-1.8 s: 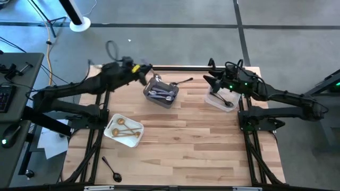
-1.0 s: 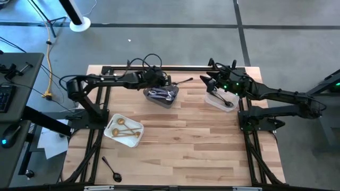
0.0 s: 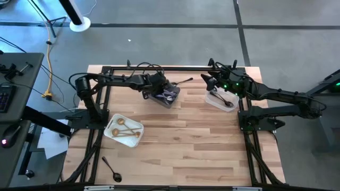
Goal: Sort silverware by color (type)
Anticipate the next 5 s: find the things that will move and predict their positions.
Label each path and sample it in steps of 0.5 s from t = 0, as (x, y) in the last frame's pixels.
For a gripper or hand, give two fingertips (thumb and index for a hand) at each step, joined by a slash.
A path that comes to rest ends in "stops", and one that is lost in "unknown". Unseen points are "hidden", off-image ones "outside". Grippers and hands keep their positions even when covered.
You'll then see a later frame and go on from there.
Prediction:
robot's left gripper: (162, 93)/(162, 92) (158, 95)/(158, 95) (156, 94)/(157, 94) (156, 95)/(157, 94) (155, 95)/(158, 95) (156, 95)/(159, 94) (156, 95)/(160, 94) (156, 96)/(159, 95) (155, 88)/(158, 87) (145, 63)/(148, 63) (137, 64)/(139, 66)
robot's right gripper: (202, 74)/(208, 72) (198, 77)/(204, 75) (196, 77)/(203, 76) (196, 77)/(203, 76) (196, 77)/(203, 76) (196, 77)/(203, 76) (196, 77)/(203, 76) (196, 77)/(203, 76) (196, 77)/(203, 76) (196, 76)/(202, 75) (193, 75)/(199, 74)

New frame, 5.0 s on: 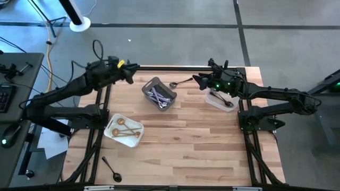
robot's left gripper: (137, 64)/(139, 66) (145, 87)/(144, 90) (145, 88)/(145, 92) (145, 89)/(145, 92) (145, 89)/(145, 93) (145, 89)/(145, 93) (146, 94)/(146, 94) (145, 94)/(145, 94) (145, 93)/(145, 93) (144, 88)/(144, 88) (144, 88)/(144, 88)
robot's right gripper: (193, 75)/(199, 74) (190, 79)/(192, 75) (188, 92)/(189, 83) (188, 92)/(189, 82) (189, 92)/(189, 91) (189, 93)/(189, 93) (189, 93)/(189, 93) (189, 93)/(189, 93) (189, 93)/(189, 93) (183, 88)/(183, 88) (181, 78)/(181, 78)

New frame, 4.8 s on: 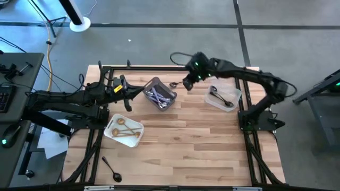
black spoon: (181, 82) (181, 82) (181, 82) (181, 82) (181, 82) (181, 83) (181, 81) (181, 76) (183, 71) (189, 78) (191, 88)
black camera: hidden hidden hidden (186, 179) (186, 179) (186, 179) (187, 179) (193, 178) (204, 180) (210, 184) hidden
human hand: outside outside outside (202, 185)/(192, 169) (202, 184)/(192, 170) (202, 185)/(194, 172) (204, 187)/(197, 175) (212, 188)/(207, 178) (223, 189)/(219, 179) outside outside
robot's left gripper: (144, 88)/(144, 88) (144, 86)/(144, 86) (143, 84)/(143, 84) stops
robot's right gripper: (184, 80)/(184, 80) (179, 78)/(180, 78) (182, 84)/(181, 79) (183, 82)/(182, 77) (184, 85)/(183, 80) (184, 83)/(184, 83) (184, 83)/(184, 83) (183, 77)/(183, 77) (186, 71)/(186, 71) (192, 80)/(192, 80) (193, 94)/(193, 94)

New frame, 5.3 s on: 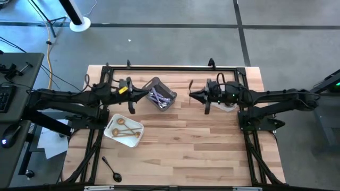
black spoon: (190, 91) (181, 92) (181, 91) (182, 90) (193, 86) (216, 93) (218, 94) (219, 96) stops
robot's right gripper: (190, 95)/(190, 95) (180, 95)/(180, 95) (180, 95)/(180, 95) (180, 95)/(180, 95) (194, 86)/(194, 86) (225, 95)/(225, 95) (226, 95)/(226, 95) (225, 98)/(225, 98) (223, 99)/(223, 99) stops

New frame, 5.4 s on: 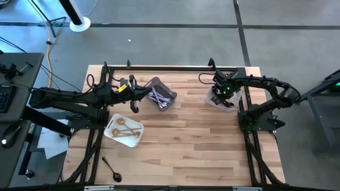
robot's left gripper: (153, 89)/(153, 89) (153, 89)/(153, 89) (153, 89)/(153, 89) (153, 89)/(153, 89) (153, 89)/(153, 89) (153, 91)/(153, 91) (154, 93)/(154, 93) (154, 93)/(154, 93) (154, 93)/(154, 93) (151, 111)/(151, 111) (126, 150)/(126, 150)
robot's right gripper: (221, 101)/(224, 100) (221, 100)/(224, 98) (214, 84)/(217, 82) (208, 79)/(210, 76) (188, 94)/(188, 89) (186, 92)/(186, 92) stops

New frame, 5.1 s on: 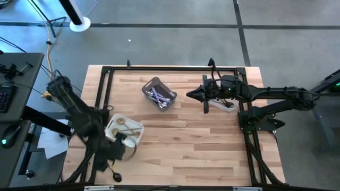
robot's left gripper: (122, 158)/(122, 158) (110, 174)/(110, 174) (114, 174)/(114, 174) (110, 175)/(110, 175) (112, 173)/(112, 173) (113, 173)/(113, 173) (114, 169)/(113, 171) (114, 167)/(112, 171) (116, 167)/(113, 170) (115, 167)/(113, 169) (116, 167)/(116, 167)

